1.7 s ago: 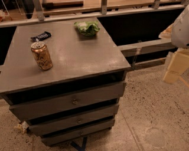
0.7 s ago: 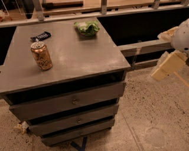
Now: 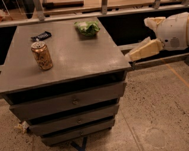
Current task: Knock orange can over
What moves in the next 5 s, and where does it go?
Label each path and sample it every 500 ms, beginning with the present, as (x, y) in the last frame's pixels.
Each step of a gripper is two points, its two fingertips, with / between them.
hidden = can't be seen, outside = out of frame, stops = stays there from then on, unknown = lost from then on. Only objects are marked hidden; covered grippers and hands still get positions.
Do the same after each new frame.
orange can: (42, 56) (42, 56) (42, 56) (42, 56) (42, 56) (42, 56) (42, 56) (42, 56) (42, 56) (42, 55) (42, 51)
robot gripper: (123, 59)/(145, 20) (118, 58)/(139, 20) (112, 57)/(132, 20) (102, 57)/(120, 22) (82, 62)/(97, 28) (66, 64)/(79, 30) (52, 66)/(64, 33) (41, 68)/(54, 37) (36, 71)/(49, 41) (33, 70)/(45, 43) (33, 62)/(43, 40)

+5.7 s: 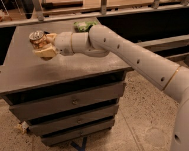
orange can: (42, 46) (50, 41) (58, 37) (60, 37) (61, 38) (60, 45) (60, 50) (62, 50) (66, 48) (68, 49) (70, 50)
robot gripper: (33, 52)/(41, 37) (45, 50)/(46, 34) (57, 48)/(51, 31) (61, 48)/(54, 31) (63, 49)/(53, 32) (63, 54)/(51, 38) (65, 60)/(51, 44) (68, 59)/(54, 45) (73, 57)/(58, 44) (76, 57)/(60, 46) (77, 58)/(62, 47)

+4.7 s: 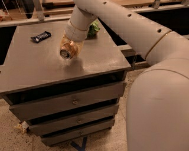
orange can: (69, 49) (70, 50) (71, 51) (71, 51) (71, 50) (50, 54) (41, 53) (43, 54) (49, 54) (44, 54) (44, 54)
robot gripper: (76, 57)/(61, 46) (77, 58)/(62, 48) (78, 59)/(62, 48) (77, 59)/(62, 48) (77, 59)/(62, 47) (89, 61)/(54, 39) (89, 60)/(54, 38) (89, 54)/(57, 28) (89, 51)/(59, 19) (90, 50)/(63, 15) (90, 49)/(71, 11)

